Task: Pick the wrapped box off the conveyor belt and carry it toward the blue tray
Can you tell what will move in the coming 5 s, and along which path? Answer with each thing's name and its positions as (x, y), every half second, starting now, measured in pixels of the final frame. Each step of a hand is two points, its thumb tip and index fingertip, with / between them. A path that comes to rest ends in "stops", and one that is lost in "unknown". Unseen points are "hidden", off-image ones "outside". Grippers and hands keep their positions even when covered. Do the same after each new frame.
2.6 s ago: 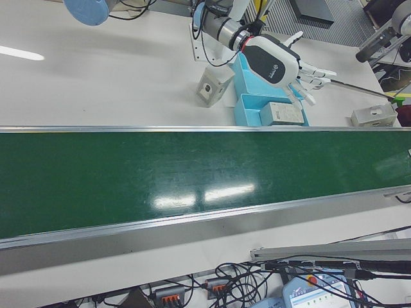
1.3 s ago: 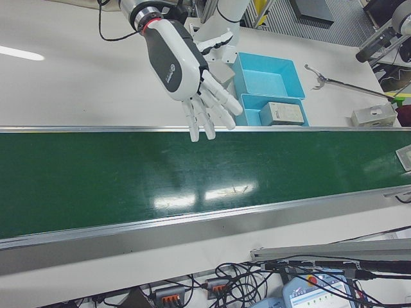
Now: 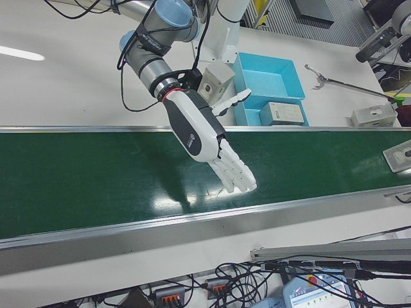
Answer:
white plastic-wrapped box: (405, 156) (402, 155) (400, 154) (397, 154) (393, 153) (389, 153) (384, 154) (378, 154) (374, 154) (371, 155) (363, 155)
white five-fingered robot hand: (250, 91)/(255, 187) (251, 96)/(256, 182) (252, 100)/(258, 178) (253, 101)/(260, 175) (255, 98)/(262, 172) (257, 98)/(264, 170) (256, 100)/(263, 170) (252, 107)/(257, 174) (250, 110)/(255, 175) (249, 113)/(253, 176) (249, 113)/(253, 176)

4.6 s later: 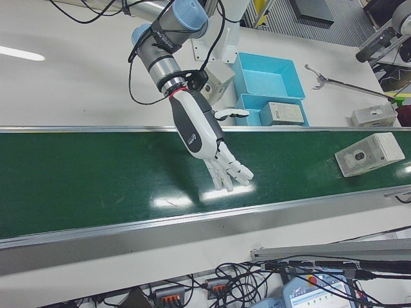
white plastic-wrapped box: (370, 155) (362, 155) (354, 155) (347, 155) (340, 156) (333, 156) (325, 156) (317, 157) (310, 157) (303, 158) (295, 158)
white five-fingered robot hand: (249, 114)/(252, 176) (249, 113)/(253, 176) (250, 113)/(254, 177) (250, 113)/(255, 178) (252, 113)/(257, 179) (254, 114)/(259, 179) (256, 117)/(261, 183) (258, 120)/(263, 189) (260, 124)/(265, 193) (263, 127)/(269, 194) (265, 128)/(271, 193)

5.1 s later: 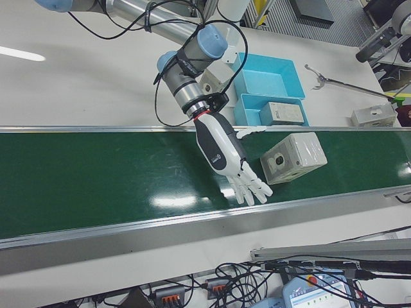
white plastic-wrapped box: (293, 158) (286, 158) (278, 157) (274, 156) (272, 147) (296, 122) (318, 81) (326, 53) (322, 49) (319, 49) (319, 54)
white five-fingered robot hand: (266, 128)/(272, 193) (268, 128)/(274, 192) (268, 127)/(274, 191) (270, 127)/(277, 187) (274, 123)/(277, 169) (298, 99)/(303, 144) (317, 60)/(326, 102) (323, 34)/(334, 72) (319, 31)/(331, 68) (316, 32)/(331, 68) (316, 37)/(336, 71)

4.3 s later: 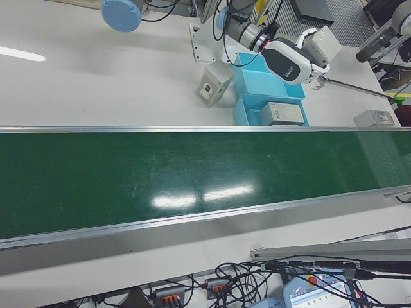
white plastic-wrapped box: (319, 47) (319, 52) (319, 56) (292, 81) (258, 112) stops
white five-fingered robot hand: (316, 30)/(329, 66) (316, 35)/(334, 70) (316, 40)/(339, 73) (316, 42)/(341, 74) (316, 42)/(342, 73) (316, 42)/(341, 72) (316, 42)/(341, 72) (316, 42)/(341, 72) (316, 42)/(343, 73) stops

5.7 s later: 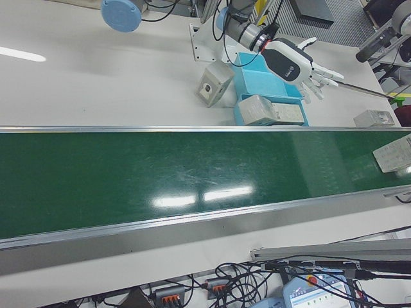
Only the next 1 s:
white plastic-wrapped box: (399, 153) (395, 153) (390, 153)

